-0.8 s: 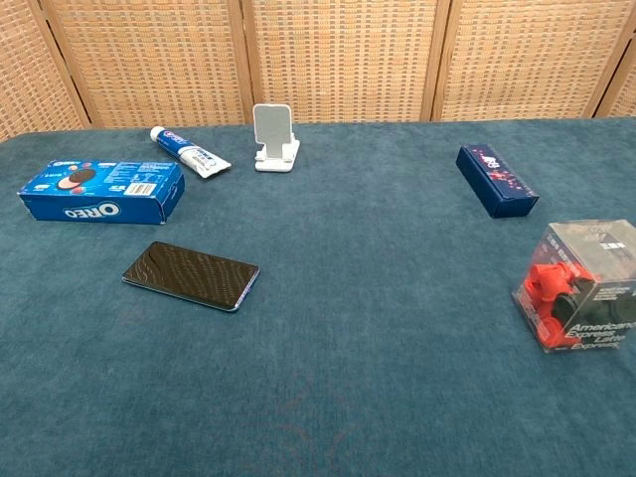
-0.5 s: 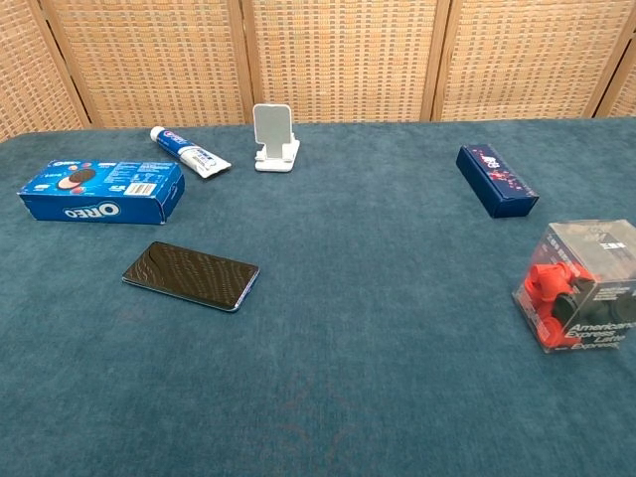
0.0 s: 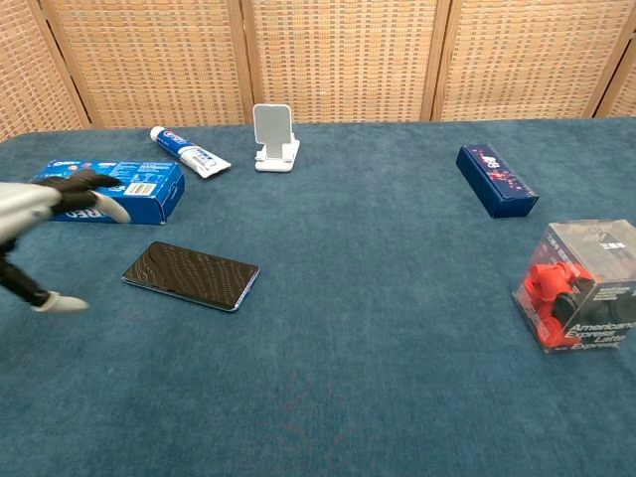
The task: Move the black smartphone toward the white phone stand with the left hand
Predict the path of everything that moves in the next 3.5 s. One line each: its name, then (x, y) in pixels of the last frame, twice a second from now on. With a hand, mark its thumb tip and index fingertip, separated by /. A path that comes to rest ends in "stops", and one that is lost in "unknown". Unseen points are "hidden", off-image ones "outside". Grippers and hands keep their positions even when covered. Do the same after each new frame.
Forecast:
black smartphone with light blue back: (192, 275) (192, 275) (192, 275) (192, 274) (195, 268) (201, 248) (219, 228) (241, 224)
left robot hand: (86, 305)/(128, 221) (150, 296)/(182, 237) (161, 298)/(191, 245) (171, 297)/(199, 251) (175, 285)/(201, 251) (181, 250)/(207, 241) (210, 217)/(235, 208) (233, 185)/(259, 158)

